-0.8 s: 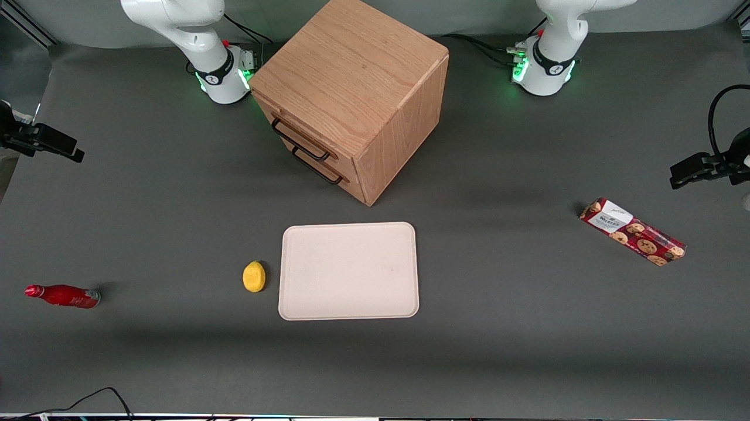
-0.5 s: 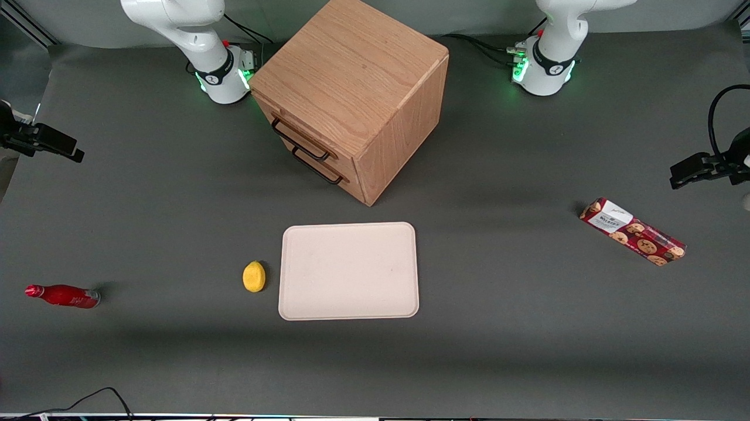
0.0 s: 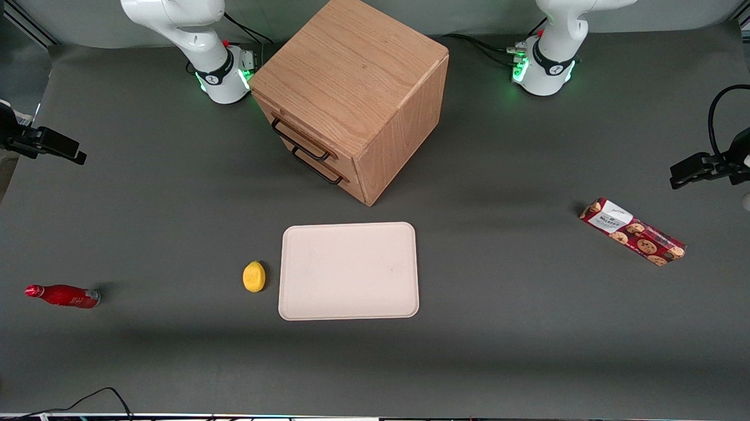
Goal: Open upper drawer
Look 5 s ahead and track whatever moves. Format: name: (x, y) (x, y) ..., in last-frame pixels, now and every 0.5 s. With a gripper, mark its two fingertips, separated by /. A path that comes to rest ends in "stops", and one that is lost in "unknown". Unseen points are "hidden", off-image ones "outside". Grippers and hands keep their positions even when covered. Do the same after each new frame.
gripper: (40, 155)/(83, 161) (65, 152)/(110, 154) (149, 137)/(194, 125) (211, 115)/(250, 91) (223, 123)/(258, 96) (236, 141)/(266, 114) (255, 163)/(280, 135) (272, 162)/(295, 134) (273, 165)/(296, 138) (276, 165)/(298, 138) (279, 169)/(300, 143)

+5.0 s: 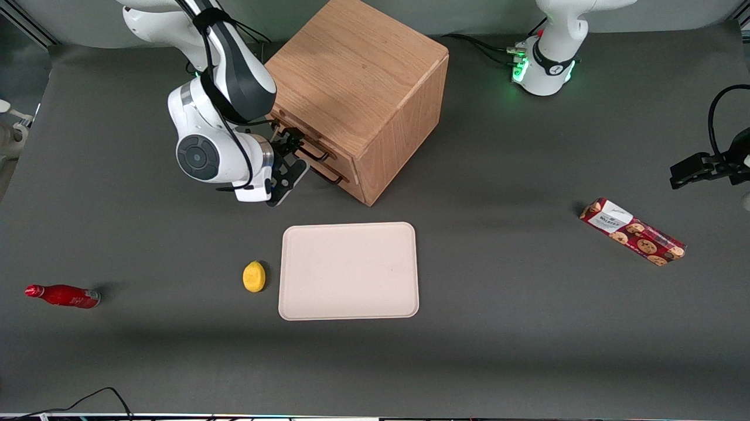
wooden upper drawer with black handle: (335, 99) (334, 101) (331, 105) (323, 116) (317, 124) (312, 131) (305, 139) (298, 148) (291, 158) (281, 170) (280, 171)
gripper: (279, 169)/(300, 143) (279, 171)/(301, 145) (276, 177)/(296, 149) (265, 190)/(283, 162) (257, 202)/(275, 173) (250, 210)/(268, 180) (242, 219)/(259, 189) (232, 229)/(249, 198) (221, 237)/(238, 206) (208, 247)/(226, 216) (207, 246)/(224, 214)

